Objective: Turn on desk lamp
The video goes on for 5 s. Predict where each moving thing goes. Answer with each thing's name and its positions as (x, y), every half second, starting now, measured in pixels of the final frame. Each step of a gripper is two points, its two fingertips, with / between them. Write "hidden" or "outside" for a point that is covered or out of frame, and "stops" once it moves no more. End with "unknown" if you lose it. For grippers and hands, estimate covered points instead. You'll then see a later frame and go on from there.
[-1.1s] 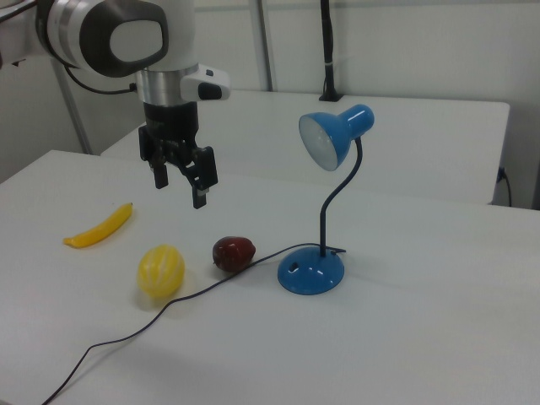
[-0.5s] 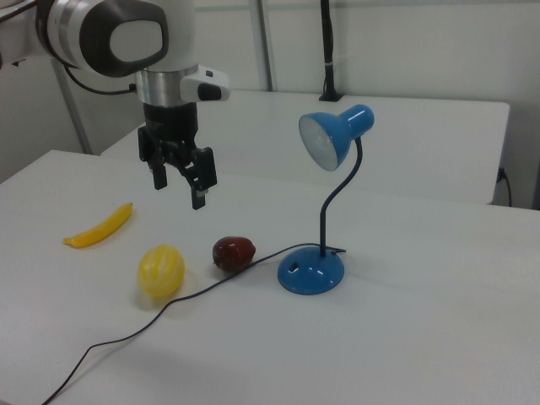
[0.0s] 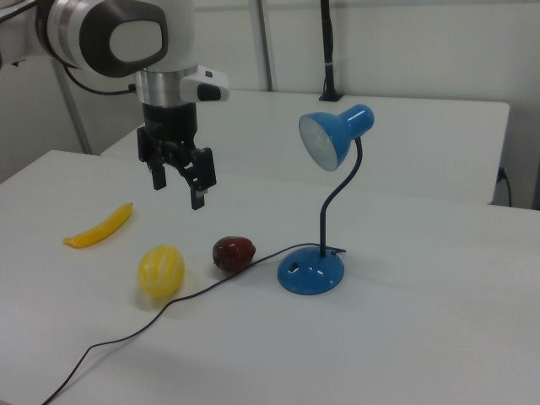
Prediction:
gripper: (209, 208)/(175, 191) (206, 209)/(172, 192) (197, 216)/(163, 198) (193, 217)/(170, 205) (196, 212)/(196, 212) (222, 218)/(222, 218) (236, 220)/(236, 219) (278, 244)/(278, 244) (298, 260)/(298, 260) (304, 265)/(303, 265) (303, 264)/(303, 264)

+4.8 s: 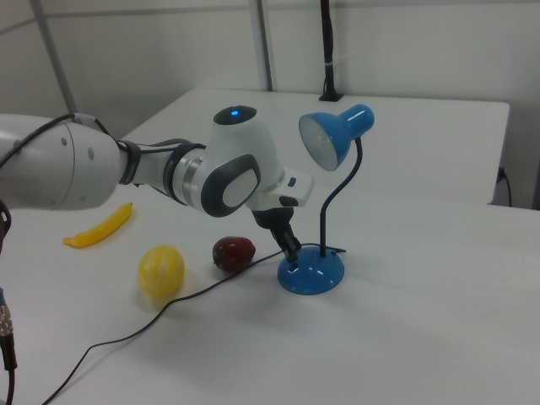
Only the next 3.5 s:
gripper: (306, 262)/(306, 262) (304, 266)/(303, 266) (305, 267)/(305, 267) (306, 267)/(306, 267) (306, 267)/(306, 267) (307, 266)/(307, 266) (301, 256)/(301, 256) (252, 242)/(252, 242)

